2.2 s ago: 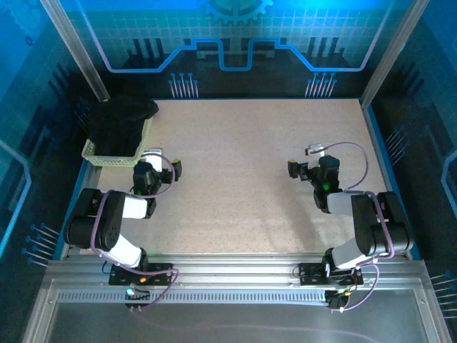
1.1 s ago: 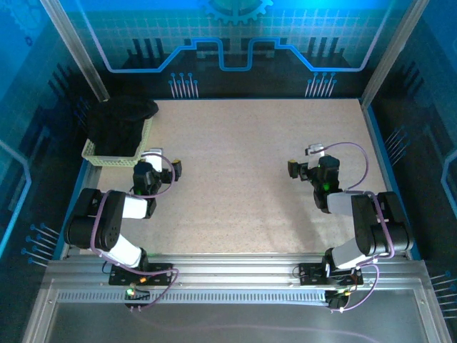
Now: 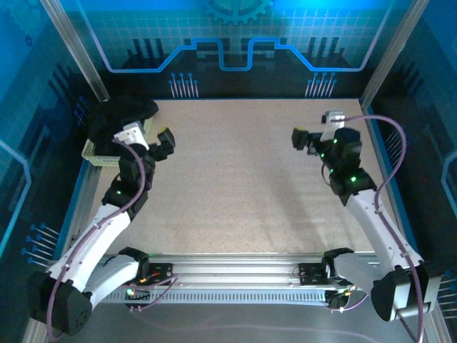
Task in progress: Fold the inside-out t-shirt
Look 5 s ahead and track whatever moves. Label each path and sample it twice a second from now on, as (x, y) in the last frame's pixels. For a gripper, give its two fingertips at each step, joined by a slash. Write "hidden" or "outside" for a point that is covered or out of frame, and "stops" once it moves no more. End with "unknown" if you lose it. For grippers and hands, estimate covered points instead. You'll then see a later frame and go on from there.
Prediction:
black t-shirt: (119, 125) (119, 125) (119, 125) (119, 125) (119, 124) (116, 109) (156, 124) (206, 146) (236, 159) stops
robot's left gripper: (137, 138)/(163, 129) (130, 134)/(152, 118) (119, 137)/(136, 120) (126, 141)/(136, 128) (130, 132)/(131, 131) (105, 79)/(105, 77) (121, 12)/(122, 10) (221, 71)/(222, 71) (221, 139)/(242, 134) (204, 148)/(222, 143) (214, 186)/(233, 183)
robot's right gripper: (299, 129)/(326, 128) (294, 139)/(319, 142) (283, 150)/(308, 150) (281, 151)/(306, 151) (282, 151)/(307, 150) (281, 151)/(306, 151) (279, 152)/(305, 151) (280, 152)/(305, 151) (263, 164)/(288, 160) (244, 176)/(267, 171) (244, 140)/(266, 139)

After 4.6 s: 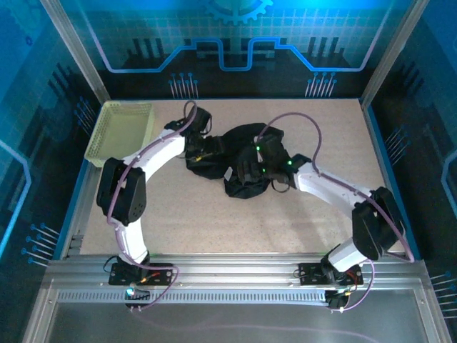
black t-shirt: (239, 158) (239, 158) (239, 158) (239, 161) (231, 174) (230, 174) (234, 161) (236, 179) (233, 183) (231, 186) (230, 186)
robot's left gripper: (202, 156)/(219, 151) (221, 188)/(239, 186) (234, 184)/(238, 183) (210, 177)/(211, 177) (180, 187)/(180, 187) (177, 187)/(177, 187) (163, 165)/(163, 165) (189, 171)/(190, 171) (197, 210)/(197, 210) (194, 213)/(195, 213) (187, 219)/(196, 218)
robot's right gripper: (244, 169)/(267, 165) (243, 142)/(265, 140) (266, 154)/(266, 154) (275, 171)/(275, 172) (261, 167)/(276, 166) (242, 174)/(248, 172) (281, 140)/(282, 140) (302, 187)/(308, 188) (267, 167)/(289, 166) (272, 185)/(278, 184) (295, 211)/(299, 211)

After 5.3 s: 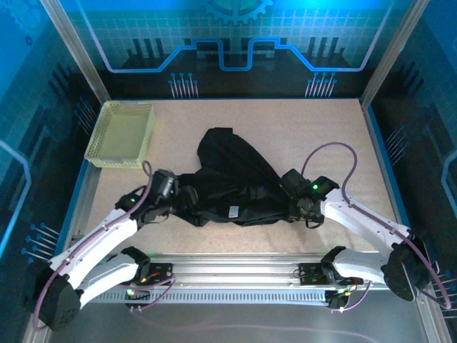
black t-shirt: (230, 186) (230, 186) (230, 186) (231, 186) (236, 176) (239, 168) (244, 187) stops
robot's left gripper: (172, 203)/(192, 196) (170, 199)/(185, 189) (174, 191)/(186, 182) (179, 189)/(179, 189) (164, 166)/(164, 165) (135, 134)/(135, 134) (172, 172)/(180, 168) (184, 176)/(198, 173) (191, 189)/(195, 189) (189, 183)/(189, 182) (189, 181)/(190, 181)
robot's right gripper: (296, 214)/(312, 215) (278, 195)/(296, 195) (284, 198)/(299, 199) (295, 197)/(296, 197) (308, 173)/(309, 173) (332, 137)/(333, 137) (301, 171)/(301, 171) (301, 167)/(302, 167) (302, 167)/(305, 168) (296, 175)/(308, 179) (296, 183)/(303, 185)

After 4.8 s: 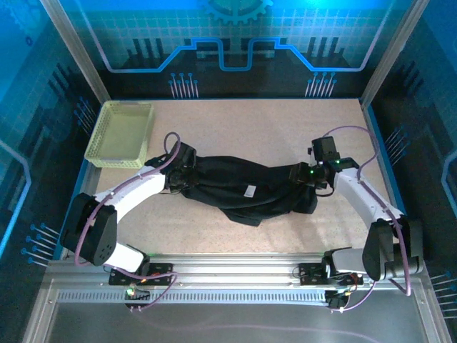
black t-shirt: (243, 187) (246, 186) (248, 160) (250, 175) (243, 171) (242, 165) stops
robot's left gripper: (189, 182)/(190, 182) (184, 169)/(184, 169) (135, 117)/(135, 117) (138, 98)/(138, 98) (179, 97)/(180, 96) (174, 97)/(190, 87) (174, 142)/(195, 135) (172, 207)/(192, 204) (186, 210)/(198, 207) (191, 207)/(192, 207) (185, 198)/(186, 198)
robot's right gripper: (294, 176)/(306, 180) (308, 174)/(308, 174) (359, 132)/(359, 132) (375, 108)/(376, 108) (307, 93)/(307, 93) (291, 82)/(311, 85) (295, 123)/(317, 127) (293, 197)/(314, 200) (296, 213)/(314, 218) (301, 214)/(301, 214) (318, 186)/(319, 186)

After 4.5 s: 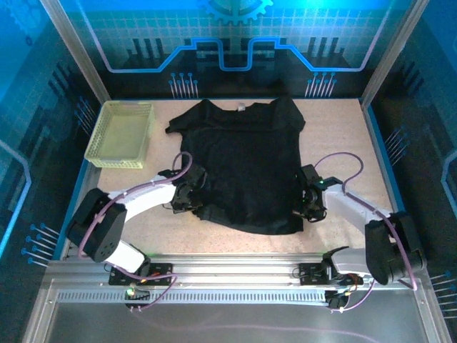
robot's left gripper: (191, 207)/(192, 206) (185, 198)/(185, 198) (168, 215)/(184, 209) (221, 221)/(238, 234) (235, 222)/(245, 236) (242, 227)/(243, 229) (246, 220)/(247, 221) (245, 192)/(245, 192) (246, 182)/(247, 182) (249, 169)/(249, 170) (262, 166)/(263, 166)
robot's right gripper: (301, 214)/(302, 214) (318, 186)/(319, 186) (309, 201)/(319, 204) (305, 190)/(323, 195) (306, 193)/(325, 198) (306, 194)/(325, 199) (304, 197)/(324, 201) (262, 215)/(277, 210) (238, 225)/(251, 216) (239, 214)/(253, 205) (237, 182)/(252, 177)

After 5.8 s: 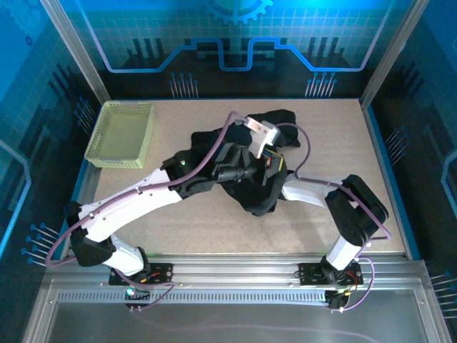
black t-shirt: (249, 158) (249, 152) (250, 152) (250, 153) (250, 153) (250, 153) (251, 156) (253, 168) (252, 166) (248, 166) (248, 161)
robot's left gripper: (282, 160)/(282, 160) (308, 168)/(309, 168) (321, 160)/(321, 161) (253, 168)/(265, 172) (256, 175)/(274, 184) (263, 175)/(264, 175) (298, 165)/(298, 165) (316, 166)/(316, 167) (330, 159)/(330, 160) (336, 162)/(337, 163) (328, 166)/(328, 166)
robot's right gripper: (231, 159)/(247, 157) (234, 140)/(250, 141) (236, 131)/(253, 134) (237, 144)/(252, 147) (236, 143)/(251, 146) (236, 143)/(251, 146) (230, 138)/(246, 139) (225, 152)/(242, 152) (224, 141)/(240, 142) (216, 140)/(234, 140) (212, 154)/(230, 154)

